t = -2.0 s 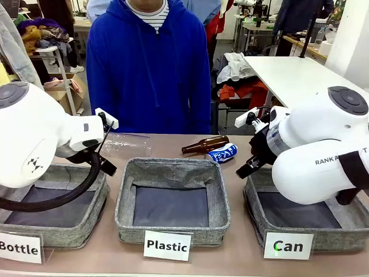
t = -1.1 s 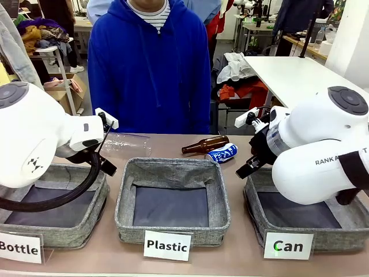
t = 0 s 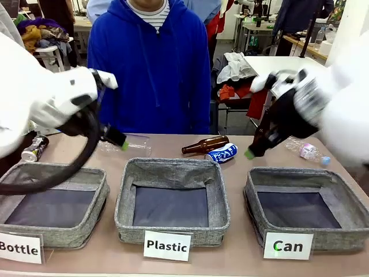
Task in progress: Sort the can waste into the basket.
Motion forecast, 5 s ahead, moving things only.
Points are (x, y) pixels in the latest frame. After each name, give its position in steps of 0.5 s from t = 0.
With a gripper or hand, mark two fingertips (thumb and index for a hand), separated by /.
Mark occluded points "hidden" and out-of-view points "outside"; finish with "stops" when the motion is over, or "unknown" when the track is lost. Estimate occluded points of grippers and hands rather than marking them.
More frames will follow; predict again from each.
brown glass bottle: (208, 145) (208, 145) (208, 145) (208, 145) (208, 145) (206, 135) (200, 110) (151, 92) (82, 162) (64, 203) (65, 209)
hand on the left: outside outside (134, 111)/(131, 117) (173, 97)/(171, 104) (207, 125)/(203, 134) (211, 132)/(204, 143) (203, 106)/(198, 119) (149, 89)/(144, 103) (92, 155)/(69, 165) (75, 192)/(49, 199) (80, 178)/(59, 187)
robot's left gripper: (124, 151)/(100, 141) (62, 95)/(51, 104) outside outside outside outside outside outside (0, 77)/outside outside outside
robot's right gripper: (265, 147)/(244, 159) (343, 116)/(343, 109) outside outside outside stops

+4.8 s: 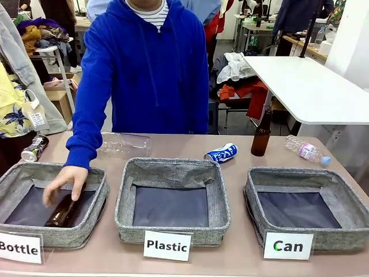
black patterned can: (35, 148) (35, 148) (35, 148) (35, 148) (35, 148) (35, 148) (33, 145) (25, 129) (14, 104) hidden hidden
hand on the left: (75, 199)/(47, 205) (89, 147)/(78, 159) (121, 110)/(120, 116) outside outside outside (116, 133)/(111, 138) (123, 114)/(120, 120) (132, 104)/(129, 112) (137, 132)/(130, 144) (131, 134)/(130, 147)
robot's left gripper: outside outside (14, 124)/outside (29, 139)/(5, 142) (40, 152)/(16, 153) (39, 159)/(24, 159) (37, 153)/(25, 153) (32, 140)/(22, 140) (16, 99)/(7, 100) outside outside

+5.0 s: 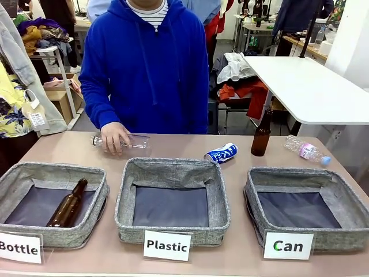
black patterned can: hidden hidden hidden hidden hidden hidden hidden hidden (306, 161) (304, 173) (301, 179)
large clear plastic bottle: (122, 145) (139, 153) (155, 160) (172, 168) (169, 194) (167, 215) stops
hand on the left: (131, 134)/(130, 147) (148, 142)/(150, 153) (166, 149)/(170, 160) (183, 156)/(189, 167) (177, 146)/(180, 154) (172, 138)/(174, 144) outside outside outside outside outside
robot's left gripper: outside (59, 129)/(61, 124) outside outside outside outside (134, 129)/(143, 121) (271, 196)/(277, 186) (299, 176)/(302, 165) (295, 169)/(296, 158) (295, 193)/(295, 183)

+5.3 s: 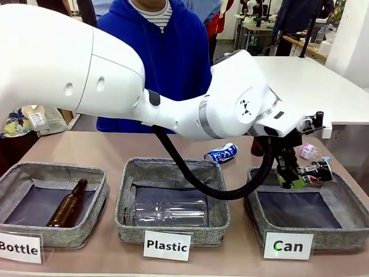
black patterned can: (306, 175) (286, 190) (275, 200) (276, 201) stops
small plastic bottle with pink label and blue cap: (306, 151) (306, 151) (306, 151) (305, 150) (291, 140) (259, 119) (227, 98) (206, 113) (191, 153) (177, 192) (178, 195)
hand on the right: outside outside outside (292, 152)/(314, 143) (279, 144)/(300, 136) (250, 123)/(269, 121) (221, 102)/(238, 105) (203, 107)/(216, 112) (191, 130)/(200, 134) (180, 152)/(184, 156) (191, 118)/(195, 122)
robot's left gripper: (299, 190)/(297, 166) (302, 193)/(301, 170) (321, 182)/(318, 158) (265, 111)/(254, 97) (95, 81)/(89, 85) outside outside outside stops
robot's right gripper: outside outside outside outside (327, 178)/(339, 152) (319, 161)/(336, 129) (325, 152)/(345, 119) (322, 155)/(342, 122) (322, 156)/(340, 124) (302, 151)/(292, 143) (281, 150)/(269, 157)

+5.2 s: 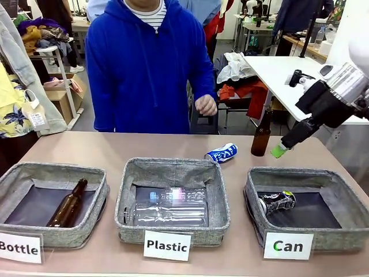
brown glass bottle: (262, 135) (262, 135) (262, 135) (262, 135) (262, 135) (262, 135) (262, 135) (262, 135) (248, 136) (177, 141) (106, 146)
hand on the right: (196, 105)/(199, 109) (190, 133)/(194, 137) outside outside outside (211, 93)/(217, 97) (242, 110)/(253, 113) (267, 123)/(278, 127) (254, 125)/(248, 131) (175, 126)/(173, 131) (96, 126)/(97, 131)
robot's right gripper: (283, 150)/(271, 155) (247, 131)/(248, 147) (231, 126)/(252, 140) (230, 117)/(248, 133) (216, 108)/(229, 126) (241, 102)/(257, 124) outside outside (355, 106)/(358, 128) (330, 100)/(338, 123) (337, 117)/(347, 142)

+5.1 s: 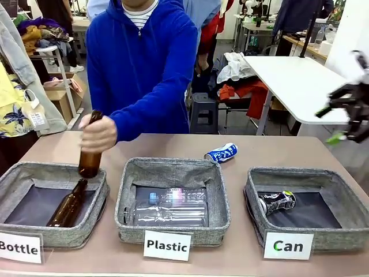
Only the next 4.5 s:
brown glass bottle: (68, 207) (63, 208) (58, 209) (43, 211) (37, 211) stops
brown glass bottle: (92, 147) (81, 179) (71, 205) (65, 205) (61, 203) stops
hand on the right: (80, 126)/(82, 130) (71, 161)/(80, 175) (63, 190)/(79, 212) (81, 176)/(81, 189) (110, 104)/(109, 109) (157, 117)/(156, 123) outside outside outside outside
robot's right gripper: (320, 119)/(330, 143) (253, 123)/(268, 140) (225, 128)/(241, 142) (222, 135)/(237, 148) (217, 141)/(230, 156) (284, 104)/(291, 123) (291, 111)/(294, 130) (234, 128)/(246, 145) (217, 146)/(231, 159) (215, 157)/(223, 166)

